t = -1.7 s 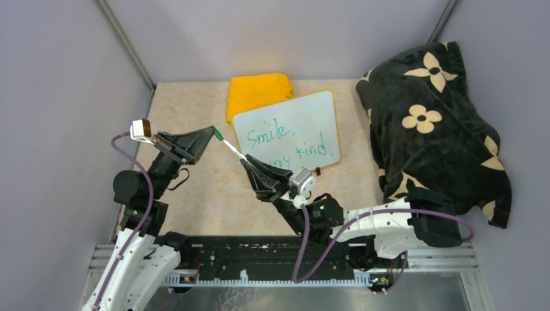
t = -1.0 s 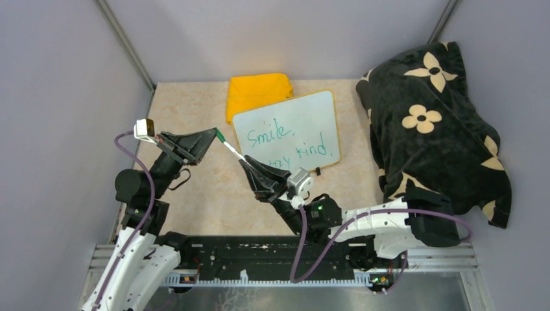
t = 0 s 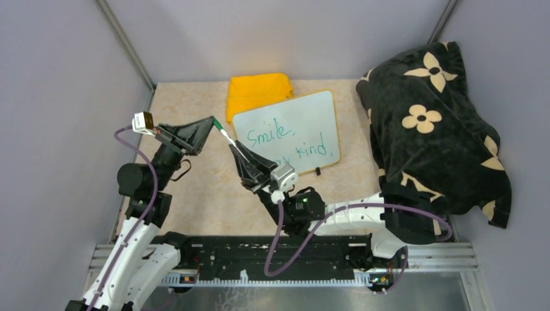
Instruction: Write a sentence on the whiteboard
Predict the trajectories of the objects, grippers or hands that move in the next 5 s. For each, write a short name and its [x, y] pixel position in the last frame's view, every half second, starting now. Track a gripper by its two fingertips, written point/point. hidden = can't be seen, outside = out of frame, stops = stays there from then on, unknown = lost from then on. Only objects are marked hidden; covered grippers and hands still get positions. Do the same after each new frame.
white marker with green cap: [227, 137] [224, 132] [221, 129] [216, 127] [224, 128] [235, 125] [234, 135] [231, 139] [231, 138] [230, 133] [230, 133]
robot's left gripper: [214, 118]/[214, 118] [212, 115]/[212, 115] [210, 113]/[210, 113] [205, 110]/[205, 110] [220, 130]/[216, 128] [217, 128]/[213, 129] [220, 117]/[219, 119] [221, 119]/[221, 119] [223, 117]/[223, 117] [221, 128]/[218, 129] [227, 128]/[226, 129]
robot's right gripper: [232, 142]/[235, 141] [227, 137]/[230, 136] [226, 134]/[229, 133] [219, 130]/[222, 129] [232, 128]/[235, 127] [245, 132]/[247, 130] [239, 142]/[241, 139] stops

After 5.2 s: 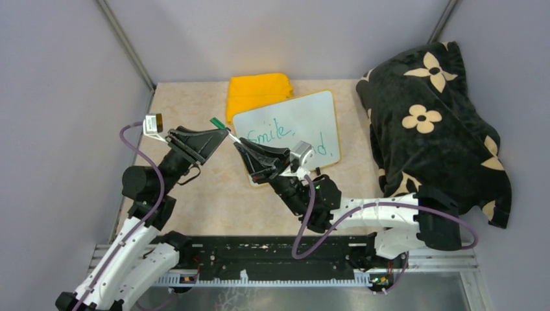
white marker with green cap: [229, 134] [225, 153] [220, 172] [219, 187] [222, 194] [226, 192] [226, 192] [225, 189] stops
robot's left gripper: [229, 128]/[227, 129] [227, 132]/[227, 132] [215, 149]/[215, 149] [217, 185]/[217, 185] [222, 187]/[224, 186] [222, 185]/[227, 184] [222, 185]/[228, 184] [221, 184]/[224, 183] [218, 179]/[226, 177] [205, 169]/[227, 161] [199, 165]/[218, 150]
robot's right gripper: [237, 141]/[239, 139] [232, 150]/[238, 144] [269, 171]/[286, 158] [276, 176]/[293, 165] [277, 178]/[293, 166] [278, 179]/[294, 168] [279, 179]/[295, 168] [283, 177]/[299, 166] [285, 176]/[301, 165] [283, 170]/[303, 160] [269, 151]/[300, 145]

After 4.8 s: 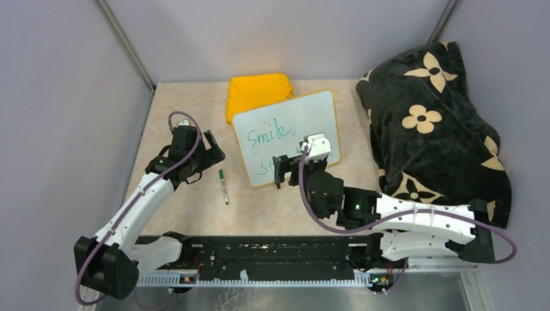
robot's left gripper: [202, 165]/[223, 154] [199, 164]/[217, 149] [193, 143]/[217, 138] [189, 100]/[216, 100] [200, 84]/[225, 86] [195, 93]/[221, 99] [189, 80]/[216, 87] [174, 47]/[203, 57] [185, 69]/[212, 77] [186, 74]/[212, 81] [185, 75]/[212, 82]
robot's right gripper: [275, 156]/[302, 149] [266, 139]/[297, 134] [327, 130]/[354, 138] [329, 118]/[362, 120] [311, 100]/[346, 98] [311, 117]/[345, 111] [313, 119]/[348, 113] [321, 82]/[361, 75] [311, 108]/[348, 99] [319, 105]/[357, 98] [320, 107]/[357, 100]

